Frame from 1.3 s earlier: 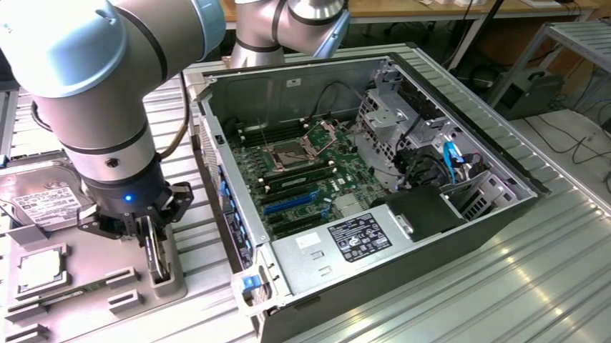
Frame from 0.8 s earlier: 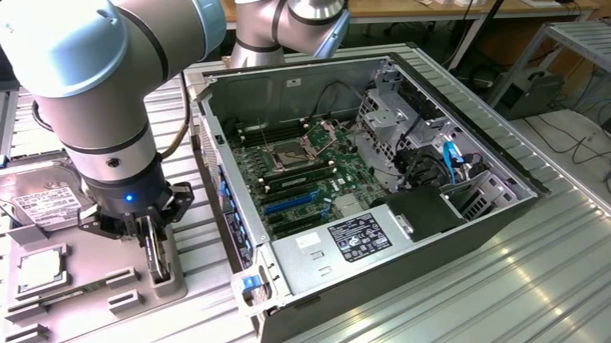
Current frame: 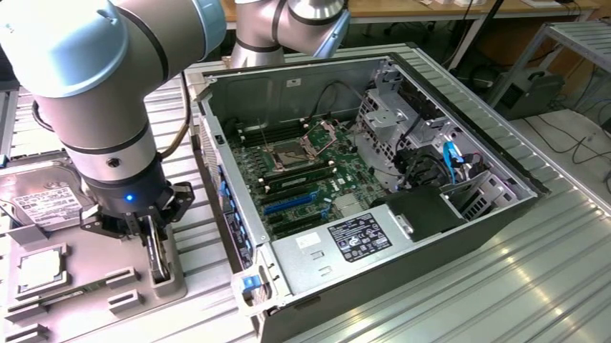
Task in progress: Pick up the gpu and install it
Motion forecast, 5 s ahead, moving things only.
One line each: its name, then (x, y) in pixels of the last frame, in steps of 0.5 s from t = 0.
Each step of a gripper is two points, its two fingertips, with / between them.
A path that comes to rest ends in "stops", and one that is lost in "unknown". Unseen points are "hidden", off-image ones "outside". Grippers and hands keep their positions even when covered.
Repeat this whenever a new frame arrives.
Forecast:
graphics card: (156, 245) (156, 245) (156, 245) (155, 244) (153, 240) (149, 233) (145, 226) (140, 218) (134, 206) (128, 193) (122, 180)
gripper: (161, 236)/(148, 240) (161, 236)/(148, 240) (161, 236)/(148, 240) (161, 236)/(147, 240) (159, 232)/(146, 236) (157, 227)/(143, 231) (154, 220)/(139, 224) (149, 206)/(133, 210) (145, 196)/(128, 200) (140, 185)/(122, 189) (134, 172)/(116, 176)

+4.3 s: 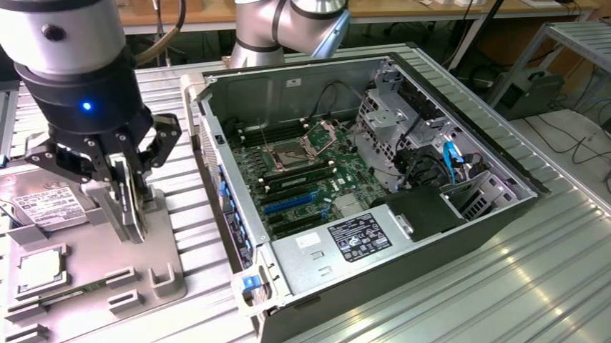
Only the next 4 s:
graphics card: (131, 198) (125, 185) (122, 174) (124, 167) (125, 160) (127, 152) (141, 149) (154, 147) (162, 145)
gripper: (142, 190)/(125, 194) (137, 177)/(118, 181) (131, 163)/(112, 167) (126, 152)/(106, 156) (129, 150)/(108, 154) (140, 148)/(120, 152) (152, 146)/(133, 149) (164, 143)/(145, 147) (176, 141)/(157, 145)

